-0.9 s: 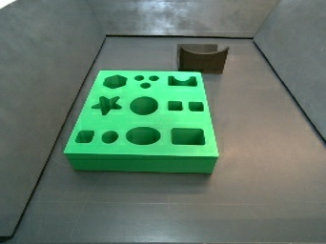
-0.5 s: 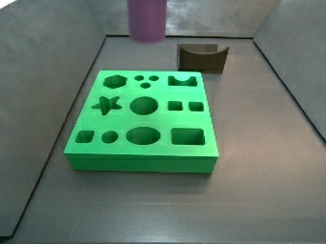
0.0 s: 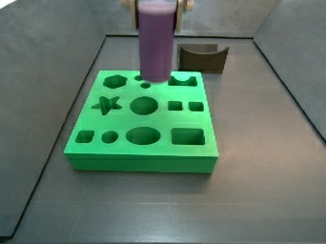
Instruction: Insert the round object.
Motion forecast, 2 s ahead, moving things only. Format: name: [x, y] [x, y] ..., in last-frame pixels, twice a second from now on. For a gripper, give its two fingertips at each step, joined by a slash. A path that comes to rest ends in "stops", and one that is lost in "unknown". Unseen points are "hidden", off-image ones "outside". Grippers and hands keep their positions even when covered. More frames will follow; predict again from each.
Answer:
purple cylinder: [156, 41] [144, 74] [143, 76] [143, 78] [142, 80]
robot gripper: [135, 29]/[177, 31] [126, 65]/[161, 67] [125, 67]/[161, 70] [124, 70]/[160, 73] [123, 72]/[159, 75]

